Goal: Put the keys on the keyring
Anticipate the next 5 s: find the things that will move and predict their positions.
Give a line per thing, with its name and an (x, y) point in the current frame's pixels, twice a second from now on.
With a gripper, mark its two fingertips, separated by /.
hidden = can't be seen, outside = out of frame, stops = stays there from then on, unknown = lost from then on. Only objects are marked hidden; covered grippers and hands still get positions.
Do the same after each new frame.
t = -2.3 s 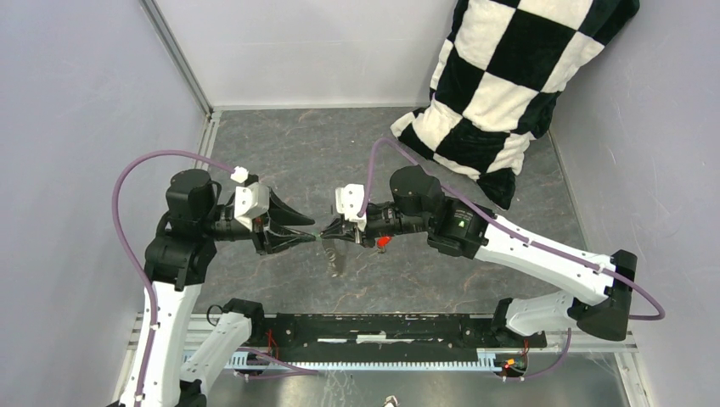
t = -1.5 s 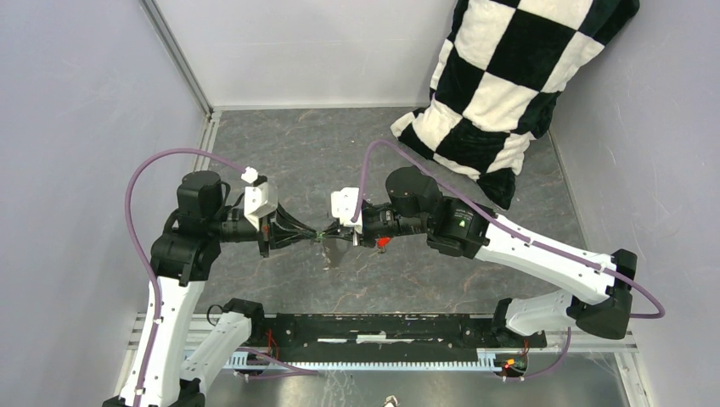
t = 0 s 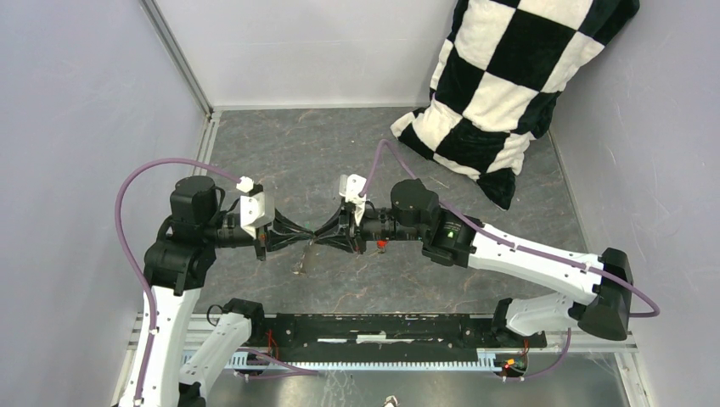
metal keyring plate with rings: (307, 256) (310, 252) (313, 248) (319, 238) (328, 229) (332, 234) (337, 240) (333, 242) (335, 243) (330, 236) (326, 229)
key with green tag: (314, 238) (311, 235) (309, 232) (309, 227) (312, 220) (314, 221) (313, 231) (313, 234) (311, 238) (310, 232) (308, 226)
robot's left gripper: (313, 234)/(313, 234) (313, 233)/(313, 233) (312, 231)/(312, 231) (310, 214)/(310, 214) (310, 210)/(310, 210) (311, 211)/(311, 211) (314, 221)/(314, 221) (315, 225)/(315, 225) (314, 220)/(314, 220) (312, 210)/(312, 210) (312, 209)/(312, 209)
robot's right gripper: (314, 239)/(314, 235) (318, 235)/(320, 227) (317, 240)/(320, 225) (320, 231)/(320, 231) (339, 216)/(339, 216) (338, 224)/(338, 224) (337, 226)/(337, 226) (340, 219)/(343, 208) (335, 220)/(340, 205) (320, 227)/(323, 220) (314, 220)/(316, 215)

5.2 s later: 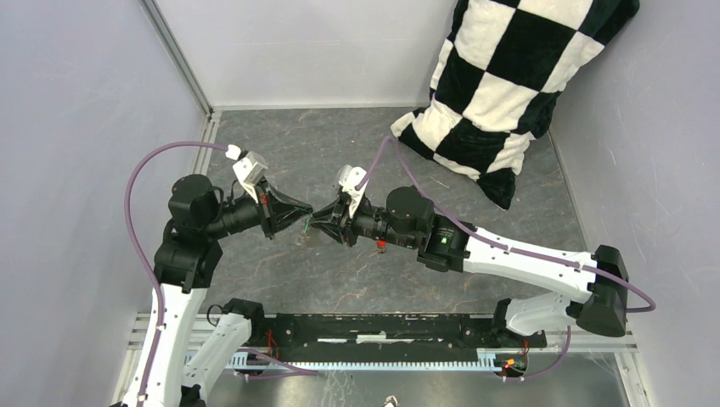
metal keyring plate with rings: (324, 226) (324, 226) (322, 226) (314, 227) (311, 223) (307, 221) (317, 219) (318, 219) (321, 249) (321, 275) (313, 281)
key with green tag: (307, 224) (310, 217) (311, 214) (307, 212) (306, 213) (304, 215) (307, 207) (310, 211) (321, 242) (327, 268) (319, 274)
robot's left gripper: (312, 207)/(312, 207) (312, 204)/(312, 204) (312, 203)/(312, 203) (307, 198)/(307, 198) (304, 195)/(304, 195) (305, 195)/(305, 195) (308, 197)/(308, 197) (309, 200)/(313, 201) (302, 208)/(314, 236) (312, 234)/(313, 246) (313, 257)/(312, 264)
robot's right gripper: (310, 220)/(312, 215) (310, 217)/(312, 214) (322, 228)/(331, 212) (321, 232)/(329, 215) (319, 218)/(324, 211) (309, 216)/(315, 208) (306, 206)/(310, 201) (309, 208)/(309, 208) (328, 217)/(328, 217) (334, 266)/(334, 266) (319, 265)/(319, 265)

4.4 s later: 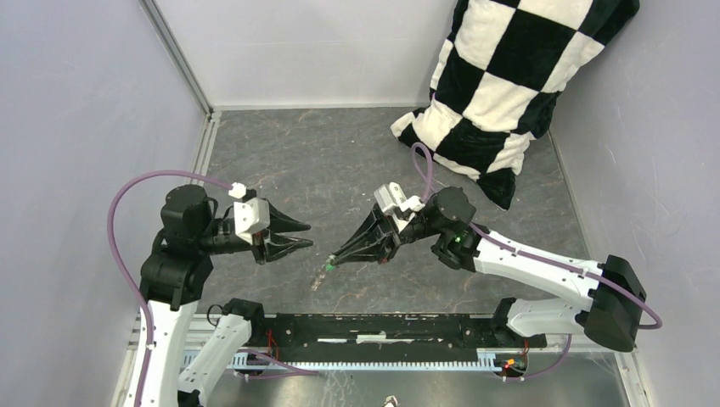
metal keyring plate with rings: (323, 273) (316, 282) (310, 280) (310, 282) (311, 283) (312, 283) (314, 282) (314, 281) (333, 316) (337, 321) (338, 322)
key with green tag: (328, 266) (323, 273) (316, 274) (315, 276) (314, 276) (316, 275) (318, 273) (319, 269) (360, 313) (373, 318) (375, 318)
robot's left gripper: (311, 228)/(313, 240) (314, 254)/(313, 262) (313, 260)/(311, 268) (312, 262)/(311, 271) (311, 270)/(311, 270) (313, 264)/(313, 264) (313, 259)/(312, 270) (313, 263)/(313, 263) (313, 261)/(313, 261) (315, 251)/(315, 256) (316, 248)/(317, 258)
robot's right gripper: (330, 257)/(330, 257) (327, 267)/(327, 267) (312, 266)/(312, 266) (310, 269)/(310, 269) (309, 269)/(309, 269) (307, 263)/(307, 263) (307, 266)/(307, 266) (309, 262)/(306, 256) (311, 234)/(311, 227) (379, 293)/(384, 281) (371, 293)/(372, 282)

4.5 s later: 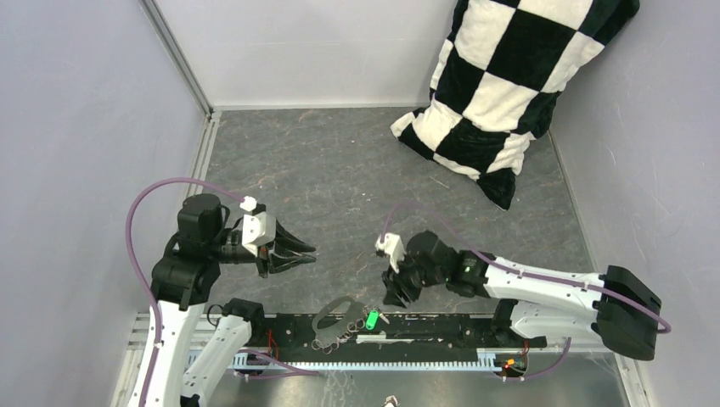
metal keyring plate with rings: (338, 322) (338, 322) (338, 322) (338, 322) (338, 322) (338, 322) (338, 322) (338, 322) (343, 311) (355, 284) (348, 267)
key with green tag: (375, 318) (375, 318) (375, 318) (375, 317) (375, 316) (375, 316) (375, 316) (375, 316) (370, 308) (357, 287) (343, 272)
robot's right gripper: (383, 301)/(388, 289) (371, 294)/(371, 283) (368, 305)/(365, 298) (369, 306)/(367, 300) (368, 306)/(366, 300) (365, 305)/(362, 299) (368, 309)/(365, 303) (364, 306)/(363, 303) (364, 305)/(364, 305) (346, 277)/(346, 277) (334, 258)/(334, 258)

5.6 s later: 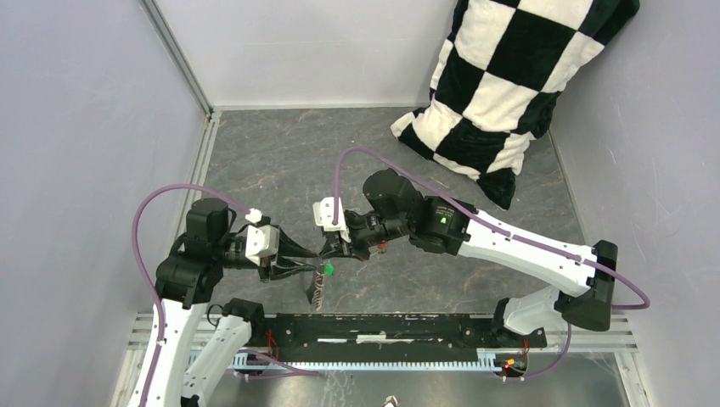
metal keyring plate with rings: (316, 288) (322, 282) (321, 275) (317, 276) (315, 278) (313, 275) (311, 275) (313, 274) (317, 274) stops
robot's right gripper: (320, 256)/(320, 256) (316, 258)/(316, 258) (312, 257)/(312, 257) (314, 259)/(314, 259) (336, 267)/(336, 245) (325, 268)/(327, 248) (322, 259)/(322, 256) (323, 259)/(323, 259) (328, 255)/(328, 255) stops

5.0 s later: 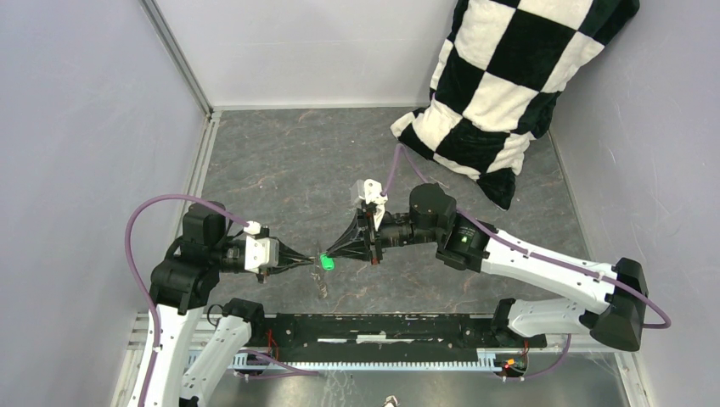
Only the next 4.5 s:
key with green tag: (326, 261) (325, 259) (325, 258) (324, 257) (320, 253) (318, 249) (328, 255) (342, 265) (351, 270) (355, 281)
robot's right gripper: (327, 251)/(327, 251) (322, 248)/(322, 248) (318, 250)/(318, 250) (314, 247)/(314, 247) (312, 240)/(312, 240) (317, 240)/(317, 240) (332, 249)/(332, 249) (342, 257)/(342, 257) (347, 260)/(347, 260) (353, 262)/(354, 259)

